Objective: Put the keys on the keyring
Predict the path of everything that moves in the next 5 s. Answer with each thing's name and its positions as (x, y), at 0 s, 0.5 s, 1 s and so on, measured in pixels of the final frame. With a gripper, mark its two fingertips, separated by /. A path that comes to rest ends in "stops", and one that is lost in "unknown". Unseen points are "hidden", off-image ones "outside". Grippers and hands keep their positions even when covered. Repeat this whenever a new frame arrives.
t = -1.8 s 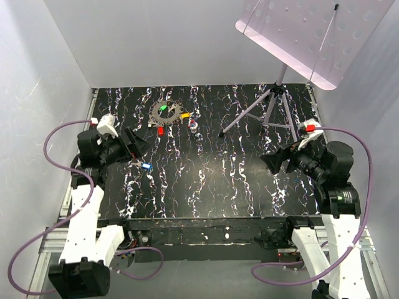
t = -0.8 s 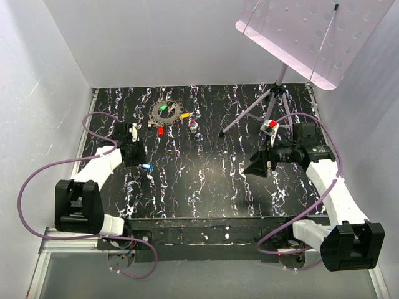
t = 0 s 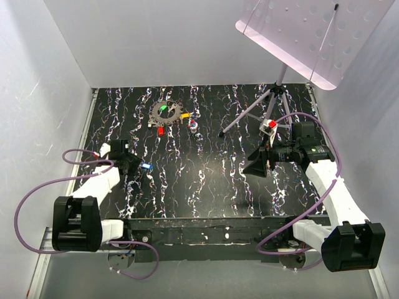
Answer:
robot's left gripper: (136, 168)/(139, 162) (138, 169)/(140, 163) (137, 166)/(138, 162) (140, 171)/(140, 165) (143, 165)/(142, 160) (138, 166)/(138, 161) (138, 167)/(138, 161) (142, 164)/(142, 159) (139, 163)/(139, 159) (133, 151)/(139, 146) (140, 163)/(147, 163)

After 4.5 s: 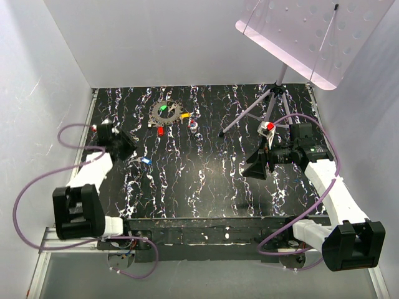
key with blue tag: (142, 161) (142, 161) (143, 161) (143, 161) (143, 161) (146, 157) (185, 166) (208, 176) (221, 183) stops
robot's left gripper: (133, 152)/(139, 146) (140, 164)/(147, 163) (140, 159)/(144, 159) (140, 160)/(143, 160) (140, 160)/(141, 160) (146, 157)/(147, 157) (189, 163)/(190, 163) (215, 181)/(215, 181) (221, 179)/(222, 180) (222, 177)/(222, 177) (220, 176)/(220, 177)
robot's right gripper: (242, 173)/(246, 161) (242, 173)/(246, 161) (242, 174)/(246, 162) (242, 174)/(246, 163) (242, 175)/(245, 163) (242, 175)/(245, 163) (239, 187)/(236, 171) (229, 180)/(225, 168) (225, 179)/(223, 173) stops

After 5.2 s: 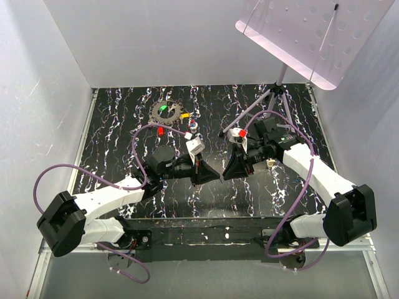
key with blue tag: (222, 180) (222, 179) (222, 178) (222, 179) (234, 192) (233, 188) (233, 188) (233, 188) (232, 189) (229, 191) (229, 191)
robot's left gripper: (220, 176)/(220, 177) (220, 173)/(221, 174) (221, 172)/(221, 173) (217, 172)/(220, 176) (204, 173)/(208, 194) (216, 182)/(219, 194) (223, 184)/(226, 192) (227, 185)/(228, 191) (228, 185)/(230, 190) (225, 185)/(226, 190) (226, 187)/(227, 192)
robot's right gripper: (223, 178)/(222, 175) (222, 177)/(222, 175) (221, 176)/(221, 175) (223, 177)/(223, 177) (234, 194)/(234, 194) (232, 188)/(232, 188) (231, 189)/(231, 189) stops

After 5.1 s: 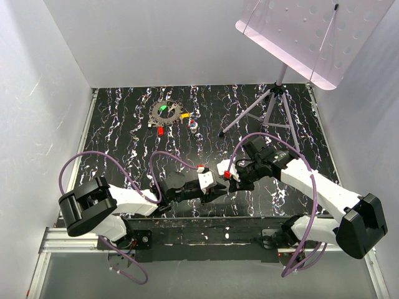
key with blue tag: (229, 191) (225, 189) (218, 184) (219, 177) (221, 170) (221, 168) (220, 169) (225, 160) (228, 169) (222, 165) (220, 163)
robot's left gripper: (226, 188)/(227, 192) (227, 190)/(228, 191) (213, 183)/(213, 184) (217, 165)/(217, 166) (219, 165)/(219, 166) (218, 164)/(219, 166) (211, 157)/(215, 173) (178, 144)/(190, 171) (208, 158)/(211, 169) (215, 157)/(217, 164) (217, 158)/(218, 161)
robot's right gripper: (229, 191)/(229, 191) (229, 192)/(229, 192) (236, 172)/(232, 153) (231, 166)/(226, 156) (225, 165)/(221, 159) (221, 165)/(220, 164) (219, 163)/(219, 163) (224, 158)/(224, 158) (225, 167)/(225, 167) (221, 160)/(221, 160) (220, 160)/(220, 160)

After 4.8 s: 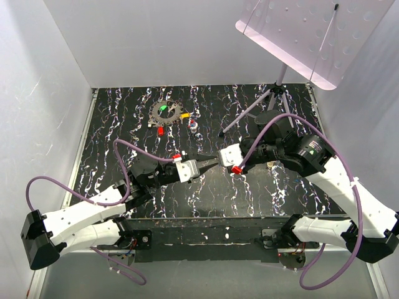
key with blue tag: (220, 163) (219, 163) (218, 162) (191, 144) (191, 146) (191, 149) (191, 151) (191, 153) (190, 154) (200, 162) (240, 174)
robot's left gripper: (217, 157)/(219, 162) (217, 158)/(218, 161) (218, 160)/(218, 161) (195, 145)/(196, 147) (187, 144)/(187, 145) (188, 148)/(188, 149) (188, 148)/(188, 149) (188, 148)/(188, 149) (187, 148)/(187, 150) (169, 143)/(176, 171) (167, 142)/(183, 164)
robot's right gripper: (220, 160)/(220, 160) (219, 159)/(219, 159) (218, 160)/(218, 160) (216, 167)/(213, 143) (204, 148)/(203, 134) (195, 146)/(194, 141) (193, 150)/(192, 145) (190, 151)/(189, 147) (189, 149)/(189, 149) (196, 150)/(196, 150) (247, 176)/(247, 176)

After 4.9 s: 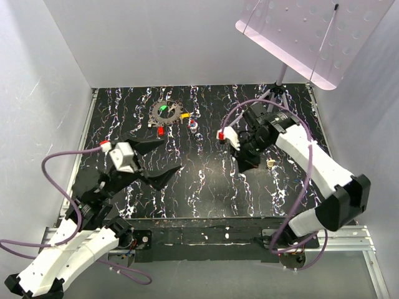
robot's left gripper: (165, 139)/(181, 163) (168, 147)/(184, 166) (164, 148)/(181, 166) (164, 148)/(181, 167) (164, 149)/(181, 167) (167, 150)/(183, 167) (154, 125)/(171, 120) (157, 127)/(169, 124) (172, 120)/(177, 120) (171, 120)/(175, 120) (172, 122)/(173, 123)
robot's right gripper: (239, 172)/(239, 172) (253, 184)/(253, 184) (240, 173)/(240, 173) (235, 173)/(235, 173) (234, 173)/(236, 171) (230, 165)/(232, 162) (224, 162)/(226, 151) (224, 168)/(224, 159) stops

